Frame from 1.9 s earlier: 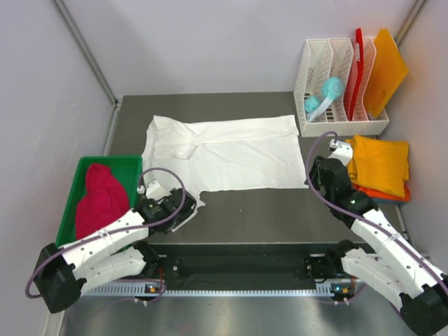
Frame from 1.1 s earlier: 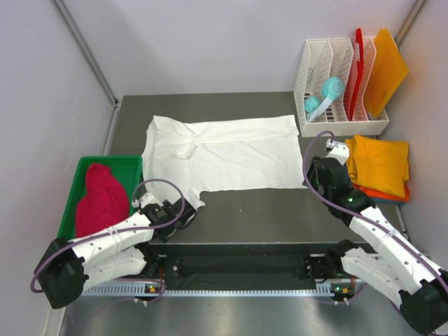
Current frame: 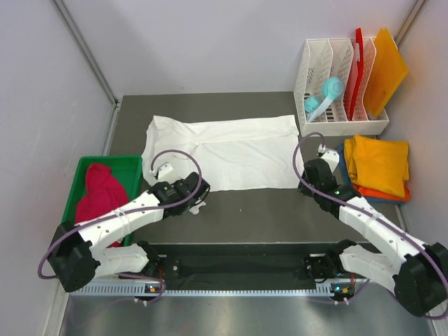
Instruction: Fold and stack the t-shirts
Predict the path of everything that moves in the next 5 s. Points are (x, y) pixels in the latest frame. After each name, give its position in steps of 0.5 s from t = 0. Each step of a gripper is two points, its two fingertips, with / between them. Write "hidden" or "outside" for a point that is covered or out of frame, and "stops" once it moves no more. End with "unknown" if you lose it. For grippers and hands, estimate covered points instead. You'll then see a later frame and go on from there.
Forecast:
white t-shirt: (217, 160) (217, 160) (217, 160) (217, 160) (218, 160) (225, 163) (229, 166) (229, 166) (230, 165) (232, 159) (232, 157)
robot's left gripper: (187, 201)/(187, 201) (189, 197)/(189, 197) (189, 197)/(189, 197) (188, 197)/(188, 197) (187, 198)/(187, 198) (175, 191)/(175, 191) (158, 196)/(158, 196) (153, 195)/(153, 195) (154, 187)/(154, 187) (149, 166)/(149, 166) (152, 158)/(152, 158)
robot's right gripper: (302, 183)/(311, 186) (300, 188)/(308, 190) (306, 185)/(313, 188) (305, 183)/(310, 185) (309, 185)/(309, 185) (320, 182)/(320, 182) (323, 189)/(323, 189) (324, 195)/(324, 195) (323, 184)/(323, 184) (326, 175)/(326, 175) (324, 163)/(324, 163)

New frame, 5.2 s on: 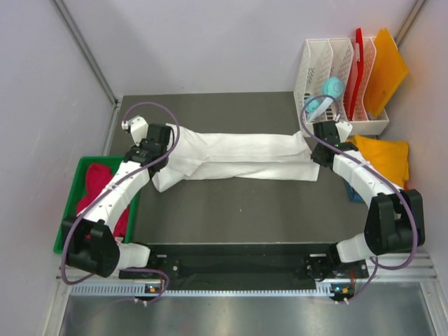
robot's left gripper: (151, 156)/(151, 156) (150, 156)/(150, 156) (151, 159)/(151, 159) (153, 154)/(154, 153) (153, 153)/(175, 142) (166, 173)/(187, 164) (167, 180)/(187, 170) (155, 171)/(172, 159) (162, 173)/(176, 163) (162, 163)/(170, 158) (159, 165)/(173, 155)
robot's right gripper: (322, 159)/(322, 159) (317, 148)/(317, 148) (308, 146)/(308, 146) (306, 144)/(306, 145) (296, 140)/(305, 144) (289, 168)/(295, 170) (289, 168)/(294, 170) (278, 161)/(286, 162) (283, 169)/(291, 170) stops

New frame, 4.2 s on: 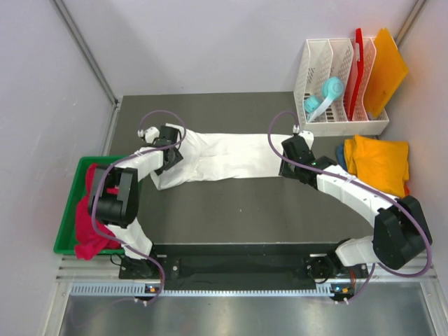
robot's left gripper: (161, 170)/(174, 161) (163, 164)/(170, 159) (160, 163)/(170, 155) (161, 167)/(169, 161) (164, 165)/(166, 164) (161, 165)/(166, 161) (162, 164)/(165, 162) (163, 166)/(165, 165) (162, 161)/(162, 161) (165, 144)/(165, 144) (157, 149)/(175, 137)

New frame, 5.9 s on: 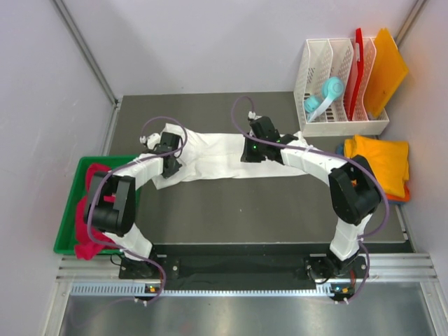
robot's left gripper: (171, 172)/(171, 172) (173, 167)/(173, 167) (175, 159)/(175, 159) (178, 144)/(179, 144) (178, 140)/(194, 130) (176, 138)/(186, 130) (186, 171)/(186, 171) (191, 176)/(191, 176) (192, 175)/(192, 175) stops
robot's right gripper: (242, 160)/(242, 160) (249, 174)/(249, 174) (249, 175)/(249, 175) (249, 175)/(249, 175) (249, 174)/(249, 174) (268, 150)/(269, 150) (278, 139)/(278, 139) (276, 127)/(278, 127) (280, 133)/(281, 133) (284, 145)/(286, 146) (286, 154)/(287, 155)

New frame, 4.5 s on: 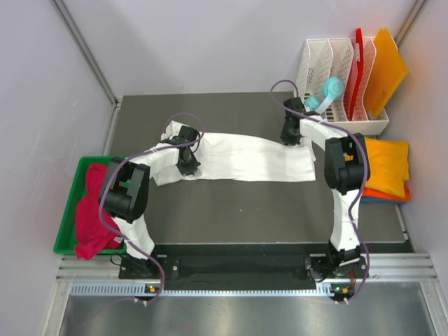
white t-shirt: (230, 157) (232, 160) (234, 166) (233, 174) (225, 178) (225, 178) (225, 178) (225, 178) (225, 177) (226, 172) (226, 171)
robot's left gripper: (194, 174)/(194, 174) (193, 172)/(193, 172) (198, 160)/(198, 160) (205, 144)/(205, 144) (209, 137)/(211, 137) (191, 136)/(207, 131) (202, 185)/(206, 184) (212, 179)/(215, 178) (220, 165)/(222, 164) (223, 152)/(224, 152) (196, 159)/(213, 152)
robot's right gripper: (285, 145)/(286, 146) (285, 155)/(287, 156) (280, 177)/(282, 178) (256, 207)/(258, 207) (241, 222)/(243, 221) (259, 180)/(263, 180) (242, 181)/(242, 181) (236, 172)/(236, 172) (237, 168)/(237, 168) (237, 155)/(237, 155) (245, 151)/(258, 152)

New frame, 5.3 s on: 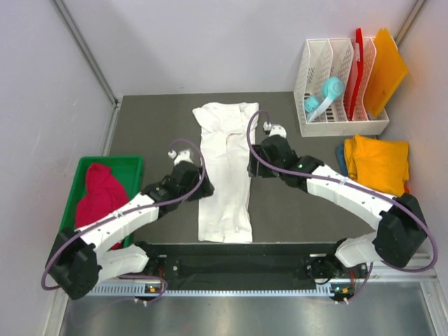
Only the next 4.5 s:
white t-shirt: (226, 171) (226, 171) (226, 171) (226, 171) (226, 171) (227, 171) (227, 172) (228, 173) (228, 160) (228, 152)
robot's left gripper: (197, 191)/(213, 187) (188, 224)/(200, 220) (193, 231)/(204, 228) (202, 233)/(202, 232) (204, 232)/(204, 232) (204, 232)/(204, 232) (202, 233)/(202, 233) (203, 232)/(203, 232) (209, 209)/(209, 209) (200, 183)/(200, 183)
robot's right gripper: (249, 167)/(266, 166) (252, 189)/(269, 187) (256, 195)/(273, 194) (261, 201)/(278, 201) (250, 229)/(266, 226) (248, 235)/(258, 233) (253, 236)/(253, 236) (259, 237)/(259, 237) (257, 202)/(257, 202) (261, 174)/(261, 174)

